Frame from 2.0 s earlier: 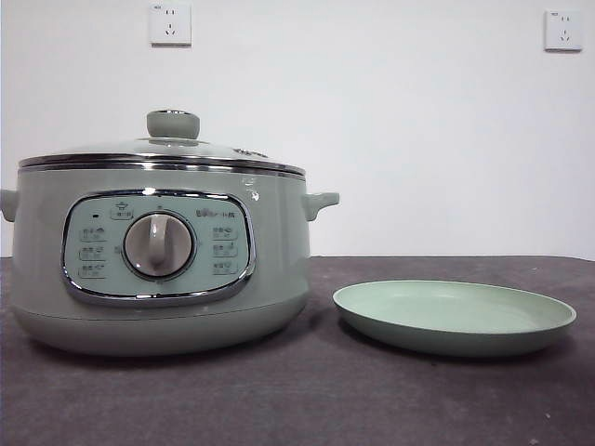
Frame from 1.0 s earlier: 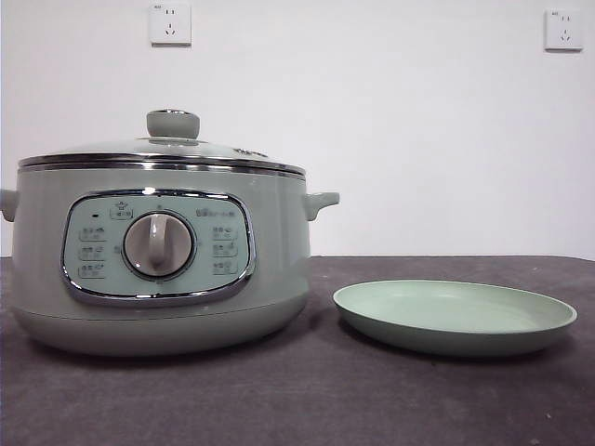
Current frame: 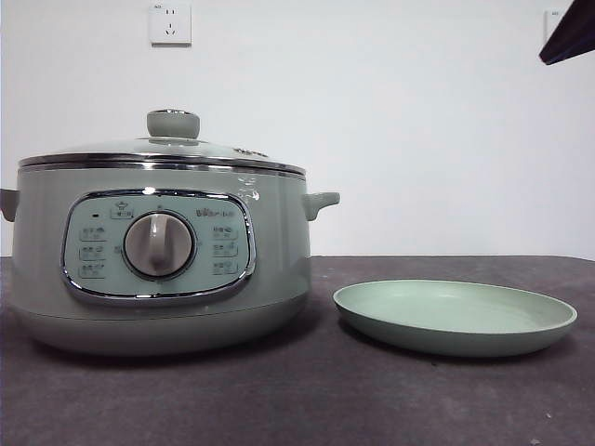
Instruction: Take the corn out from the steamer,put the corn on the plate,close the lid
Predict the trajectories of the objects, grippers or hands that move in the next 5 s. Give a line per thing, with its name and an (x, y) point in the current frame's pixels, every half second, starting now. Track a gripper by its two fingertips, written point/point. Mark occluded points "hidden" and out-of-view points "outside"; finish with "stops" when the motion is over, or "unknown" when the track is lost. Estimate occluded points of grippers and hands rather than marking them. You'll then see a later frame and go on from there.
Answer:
glass steamer lid: (162, 149) (162, 149) (162, 149) (162, 149) (159, 144) (146, 120) hidden hidden hidden hidden hidden
left gripper: outside (31, 54)/(59, 29) (75, 83)/(130, 40) (135, 113)/(189, 89) (153, 129)/(196, 122) (139, 98)/(184, 89) outside outside outside outside outside
right gripper: (540, 57)/(547, 63) (517, 56)/(557, 91) (503, 45)/(568, 100) (503, 45)/(568, 100) (496, 41)/(560, 98) (431, 24)/(492, 86) (260, 26)/(324, 86) (164, 82)/(236, 115) (147, 200)/(213, 216) (166, 242)/(199, 247) (176, 176)/(214, 168)

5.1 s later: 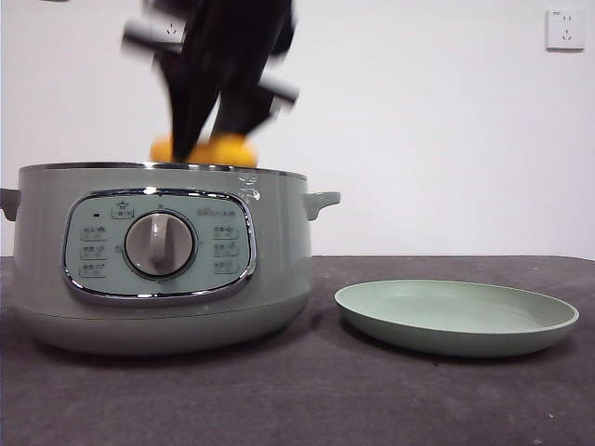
glass steamer lid: hidden (88, 16) (105, 23) (112, 26) (113, 26) (113, 26) (114, 27) (119, 32) (136, 77) (154, 133) (162, 147)
yellow corn cob: (205, 154) (341, 29) (415, 70) (456, 148) (462, 245) (460, 290) (462, 294) (466, 305) stops
left gripper: outside outside outside outside outside outside outside outside outside (150, 111)/(193, 106) (157, 132)/(203, 124)
right gripper: (178, 163)/(218, 151) (314, 35)/(343, 21) (385, 75)/(416, 60) (423, 165)/(457, 147) (432, 259)/(465, 242) (430, 300)/(463, 284) (425, 299)/(470, 286) (412, 276)/(486, 273) (424, 194)/(497, 202) (445, 154)/(520, 165) (460, 155)/(535, 164)

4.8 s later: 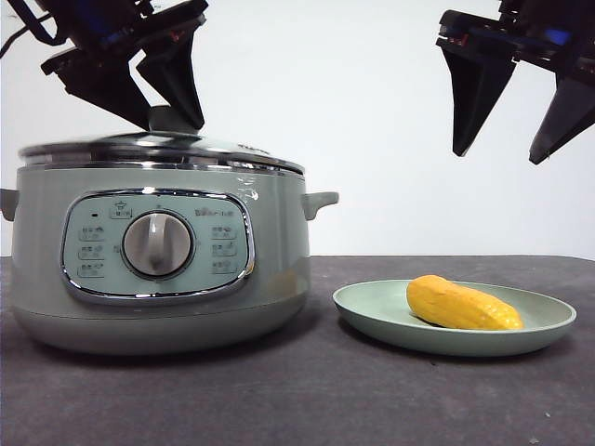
left gripper: (159, 131)/(201, 125) (154, 133)/(205, 123) (119, 105)/(167, 93) (41, 57)/(64, 46) (0, 60)/(3, 51) outside outside outside outside outside outside
right gripper: (459, 155)/(535, 164) (460, 156)/(536, 164) (473, 148)/(529, 154) (508, 119)/(525, 123) (534, 96)/(540, 102) (546, 103)/(552, 108) (547, 103)/(552, 109) (547, 103)/(552, 109) (547, 103)/(552, 109) (550, 100)/(556, 106) (561, 92)/(567, 98)

